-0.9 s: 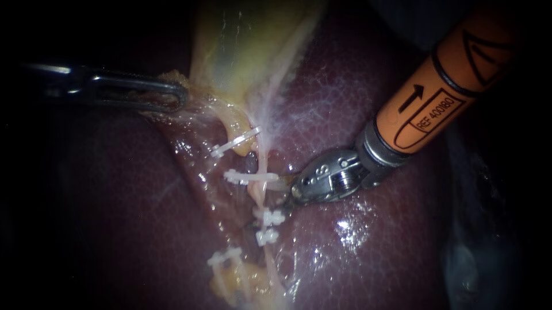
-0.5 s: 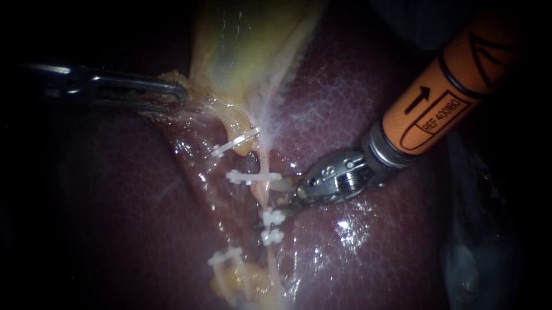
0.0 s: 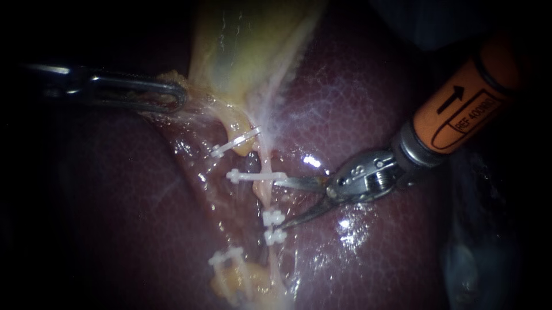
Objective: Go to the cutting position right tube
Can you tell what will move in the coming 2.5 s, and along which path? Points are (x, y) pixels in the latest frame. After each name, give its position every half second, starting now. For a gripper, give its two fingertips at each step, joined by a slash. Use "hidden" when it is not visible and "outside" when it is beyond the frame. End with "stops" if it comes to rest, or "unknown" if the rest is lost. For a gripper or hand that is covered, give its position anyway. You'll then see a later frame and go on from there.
pale pink tube with white clips: (267, 204) (267, 204) (267, 204) (257, 204) (253, 204) (250, 204)
right gripper: (274, 181)/(273, 228) (285, 178)/(284, 219) (276, 183)/(279, 211) (258, 194)/(264, 212) (226, 193)/(239, 214) (207, 192)/(224, 215)

